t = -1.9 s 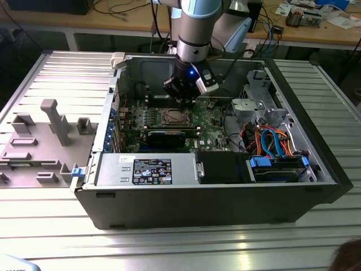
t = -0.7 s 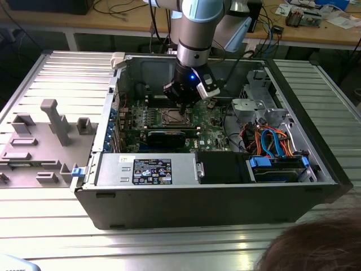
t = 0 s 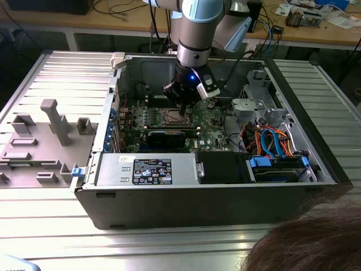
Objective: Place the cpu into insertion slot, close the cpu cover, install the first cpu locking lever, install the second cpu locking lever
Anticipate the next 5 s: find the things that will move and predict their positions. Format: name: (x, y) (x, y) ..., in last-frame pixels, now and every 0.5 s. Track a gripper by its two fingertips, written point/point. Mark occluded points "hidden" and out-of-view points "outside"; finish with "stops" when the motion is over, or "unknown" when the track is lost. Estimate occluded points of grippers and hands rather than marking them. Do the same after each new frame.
gripper: (182, 113)/(182, 113) (182, 113)/(182, 113) (182, 112)/(182, 112) (182, 109)/(182, 109) stops

